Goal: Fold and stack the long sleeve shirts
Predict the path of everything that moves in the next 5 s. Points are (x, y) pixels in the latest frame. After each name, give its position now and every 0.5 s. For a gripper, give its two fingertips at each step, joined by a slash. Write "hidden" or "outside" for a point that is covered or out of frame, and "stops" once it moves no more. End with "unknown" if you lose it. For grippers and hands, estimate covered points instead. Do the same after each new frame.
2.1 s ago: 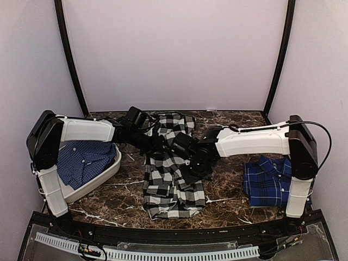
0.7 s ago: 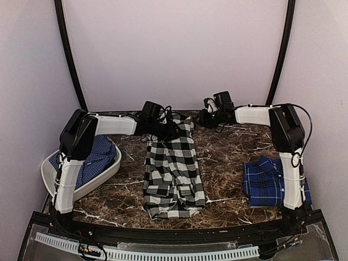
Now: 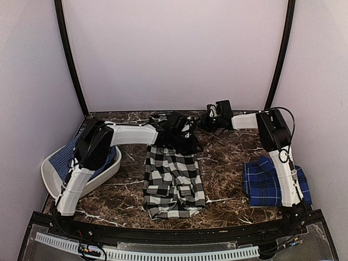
black and white checked shirt: (173, 169) (172, 170) (162, 180) (161, 182) (160, 182) (160, 182) (160, 182) (160, 182) (160, 182) (160, 182) (163, 181)
robot's left gripper: (197, 152)/(202, 151) (196, 166)/(201, 166) (188, 181)/(193, 181) (187, 184)/(191, 184) (187, 184)/(191, 184) (191, 157)/(195, 156) (173, 151)/(177, 150) (166, 155)/(170, 154) (167, 151)/(171, 150) (164, 152)/(165, 152) (167, 165)/(168, 164)
robot's right gripper: (194, 123)/(198, 126) (195, 126)/(199, 129) (199, 132)/(202, 135) (198, 122)/(198, 122) (196, 126)/(200, 128) (201, 118)/(205, 120) (186, 126)/(188, 127) (188, 135)/(190, 136) (189, 127)/(191, 128) (169, 142)/(171, 143) (175, 149)/(178, 150)

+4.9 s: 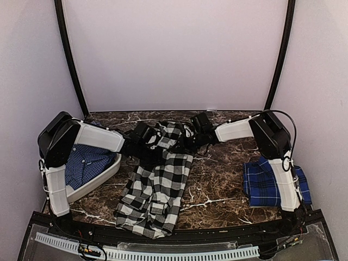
black and white checked shirt: (159, 182) (175, 176) (182, 171) (182, 171) (182, 171) (183, 170) (184, 166) (186, 162) stops
robot's left gripper: (164, 164)/(165, 164) (184, 157)/(184, 156) (185, 141)/(185, 140) (170, 162)/(170, 162) (162, 198)/(163, 198) (161, 208)/(162, 208) (168, 199)/(169, 199) (169, 203)/(170, 203) (164, 209)/(165, 209) (160, 185)/(162, 184) (155, 180)/(160, 178)
robot's right gripper: (172, 150)/(175, 151) (187, 134)/(190, 135) (190, 127)/(194, 128) (190, 170)/(194, 170) (186, 188)/(190, 189) (188, 193)/(192, 194) (191, 182)/(196, 183) (200, 198)/(205, 199) (204, 201)/(209, 202) (209, 184)/(217, 185) (210, 184)/(218, 188)

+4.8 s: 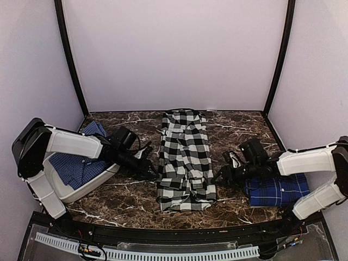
black and white checked shirt: (186, 162) (186, 162) (186, 162) (185, 162) (184, 161) (183, 156) (182, 143) (182, 142) (182, 145) (181, 148) (181, 150)
robot's left gripper: (154, 179)/(159, 177) (157, 183)/(162, 180) (161, 186)/(165, 184) (162, 187)/(165, 185) (163, 191)/(164, 191) (164, 186)/(165, 186) (170, 153)/(170, 153) (163, 153)/(163, 152) (163, 162)/(164, 162) (162, 170)/(162, 170) (156, 168)/(163, 159)
robot's right gripper: (211, 182)/(219, 185) (208, 185)/(215, 189) (206, 184)/(212, 188) (204, 185)/(208, 188) (204, 189)/(204, 189) (203, 184)/(203, 184) (196, 157)/(196, 157) (197, 154)/(197, 155) (198, 162)/(199, 162) (201, 167)/(201, 168) (199, 161)/(204, 168)

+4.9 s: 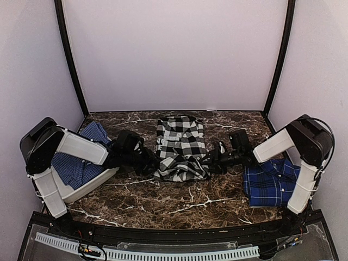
black and white checked shirt: (181, 150) (181, 152) (181, 155) (181, 156) (181, 157) (181, 160) (181, 165) stops
robot's left gripper: (157, 169)/(163, 161) (157, 167)/(165, 159) (158, 177)/(166, 173) (150, 180)/(159, 178) (160, 162)/(168, 161) (163, 178)/(169, 178) (162, 180)/(168, 180) (154, 165)/(161, 163) (156, 166)/(162, 164) stops
robot's right gripper: (199, 162)/(203, 168) (200, 163)/(207, 170) (199, 176)/(207, 179) (206, 173)/(216, 174) (198, 164)/(206, 164) (196, 172)/(204, 171) (190, 159)/(199, 158) (189, 153)/(202, 151) (193, 155)/(205, 154) stops

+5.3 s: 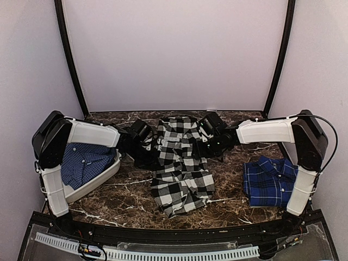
black and white checked shirt: (181, 166) (181, 166) (181, 166) (181, 167) (181, 171) (182, 172) (182, 172) (181, 172) (181, 172) (181, 169) (181, 157)
robot's left gripper: (158, 169)/(161, 168) (164, 160)/(164, 160) (169, 148)/(170, 148) (165, 156)/(165, 156) (159, 155)/(165, 154) (152, 165)/(158, 164) (144, 202)/(150, 200) (151, 210)/(157, 208) (155, 212)/(158, 211) (161, 205)/(161, 205) (163, 179)/(163, 179)
robot's right gripper: (192, 156)/(205, 154) (192, 156)/(205, 155) (193, 156)/(206, 155) (194, 155)/(208, 154) (196, 154)/(203, 154) (203, 176)/(213, 174) (207, 202)/(217, 200) (202, 209)/(211, 207) (200, 211)/(203, 211) (198, 202)/(198, 202) (201, 176)/(201, 177)

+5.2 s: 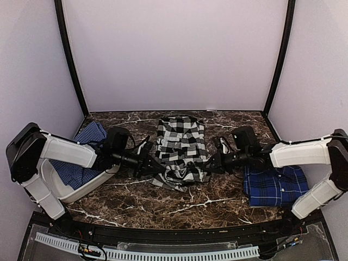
robot's left gripper: (164, 170)/(164, 170) (164, 154)/(165, 154) (164, 146)/(164, 146) (162, 143)/(162, 142) (159, 146)/(161, 138) (156, 133)/(159, 127) (173, 147)/(175, 145) (172, 156)/(175, 154) (162, 144)/(164, 142) (157, 141)/(162, 138) (168, 152)/(171, 150)
robot's right gripper: (202, 168)/(202, 168) (196, 156)/(196, 156) (195, 151)/(195, 151) (195, 139)/(201, 144) (196, 136)/(206, 141) (197, 139)/(206, 140) (189, 139)/(198, 139) (190, 134)/(201, 134) (192, 127)/(204, 126) (188, 144)/(201, 143) (189, 142)/(202, 141)

